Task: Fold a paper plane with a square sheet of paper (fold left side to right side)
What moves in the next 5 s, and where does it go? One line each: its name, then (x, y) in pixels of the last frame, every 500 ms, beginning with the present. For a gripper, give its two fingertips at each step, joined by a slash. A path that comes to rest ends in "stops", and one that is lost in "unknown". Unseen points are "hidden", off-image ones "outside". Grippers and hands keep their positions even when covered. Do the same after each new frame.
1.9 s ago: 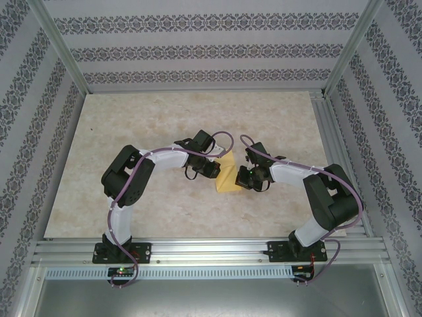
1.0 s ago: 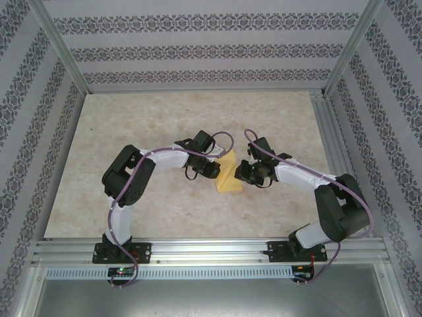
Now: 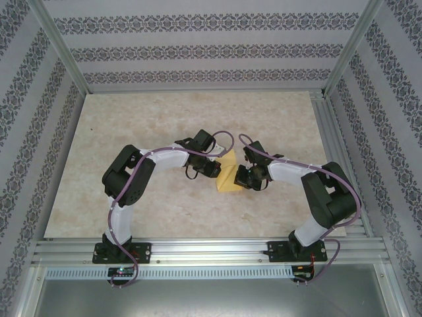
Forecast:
robot's right gripper: (236, 184)/(237, 185) (236, 184)/(237, 185) (236, 184)/(237, 185) (237, 174)/(238, 175) (227, 172)/(227, 172) (223, 172)/(223, 172) (226, 176)/(226, 176) stops

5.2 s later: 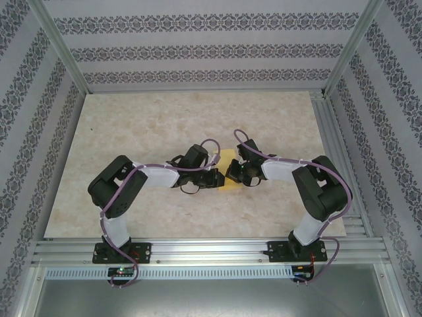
robot's right gripper: (227, 178)/(227, 178) (227, 178)/(227, 178) (227, 178)/(227, 178) (228, 176)/(228, 176) (224, 181)/(224, 181) (226, 179)/(226, 179) (236, 170)/(236, 170) (240, 164)/(240, 164) (226, 176)/(226, 176) stops

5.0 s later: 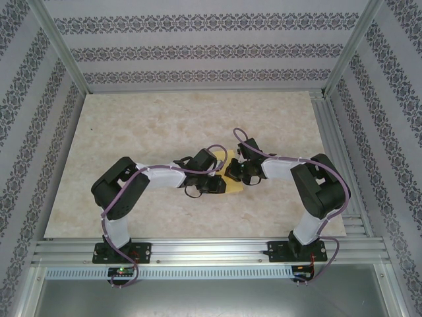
yellow paper sheet: (228, 172) (228, 172) (228, 172) (228, 172) (228, 171) (242, 162) (238, 168) (235, 172) stops
robot's left gripper: (221, 191)/(224, 191) (221, 193)/(224, 193) (223, 194)/(225, 194) (223, 194)/(225, 194) (222, 194)/(225, 194) (222, 194)/(225, 194) (220, 184)/(225, 184) (214, 180)/(222, 179) (223, 175)/(232, 173) (228, 175)/(229, 175) (227, 175)/(228, 175)
robot's right gripper: (226, 176)/(226, 176) (226, 176)/(226, 176) (226, 176)/(226, 176) (225, 175)/(225, 175) (224, 179)/(224, 179) (238, 168)/(238, 168) (231, 177)/(231, 177) (237, 159)/(242, 162) (251, 169)/(258, 173) (248, 169)/(256, 174) (241, 167)/(249, 173)

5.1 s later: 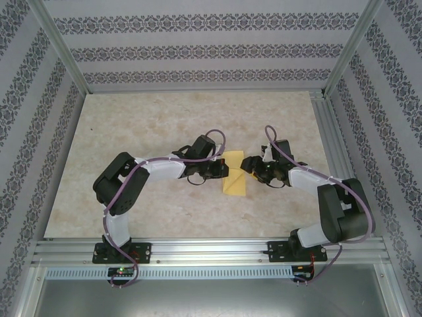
yellow paper sheet: (233, 173) (233, 173) (233, 174) (234, 169) (234, 165) (231, 132) (224, 120) (216, 125) (208, 133) (200, 141) (208, 158)
robot's left gripper: (227, 174)/(228, 174) (226, 175)/(226, 175) (225, 175)/(227, 175) (223, 175)/(227, 174) (200, 158)/(215, 154) (200, 146)/(208, 138) (214, 138)/(216, 132) (215, 134)/(215, 133) (208, 135)/(209, 135) (191, 161)/(192, 161) (204, 172)/(206, 174)
robot's right gripper: (240, 168)/(247, 174) (233, 168)/(240, 175) (234, 169)/(238, 173) (235, 170)/(235, 171) (237, 162)/(237, 162) (239, 129)/(239, 129) (229, 119)/(229, 119) (229, 119)/(229, 119) (248, 124)/(254, 126) (274, 143)/(284, 147) (292, 149)/(301, 154)

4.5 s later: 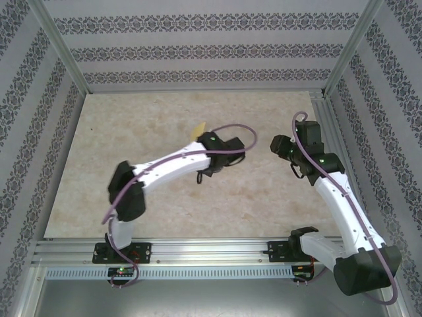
yellow paper sheet: (200, 141) (208, 158) (208, 168) stops
robot's left gripper: (191, 161)/(192, 161) (204, 172)/(206, 175) (214, 178)/(225, 185) (183, 165)/(198, 163) (185, 167)/(199, 162) (188, 171)/(201, 166) (195, 171)/(205, 167) stops
robot's right gripper: (275, 143)/(284, 147) (292, 149)/(302, 154) (289, 151)/(297, 156) (229, 158)/(236, 161) (212, 157)/(220, 159) stops

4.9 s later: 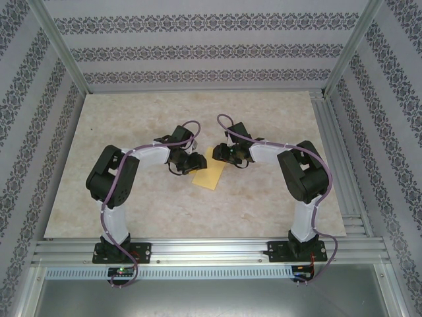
yellow paper sheet: (210, 169) (211, 169) (213, 170) (215, 170) (216, 172) (217, 173) (216, 172) (214, 172) (215, 174) (217, 176) (219, 178)
robot's left gripper: (197, 172)/(205, 169) (200, 173)/(205, 171) (202, 171)/(202, 171) (204, 173)/(205, 173) (205, 176)/(205, 176) (205, 176)/(206, 176) (204, 176)/(206, 175) (193, 163)/(199, 159) (214, 161)/(216, 160) (217, 167)/(219, 167) (219, 168)/(220, 168)
robot's right gripper: (214, 157)/(222, 159) (214, 157)/(222, 159) (214, 157)/(223, 159) (215, 176)/(226, 173) (205, 196)/(216, 187) (202, 194)/(209, 186) (207, 189)/(207, 189) (204, 191)/(204, 191) (206, 194)/(206, 194) (208, 195)/(208, 195) (213, 189)/(213, 189)

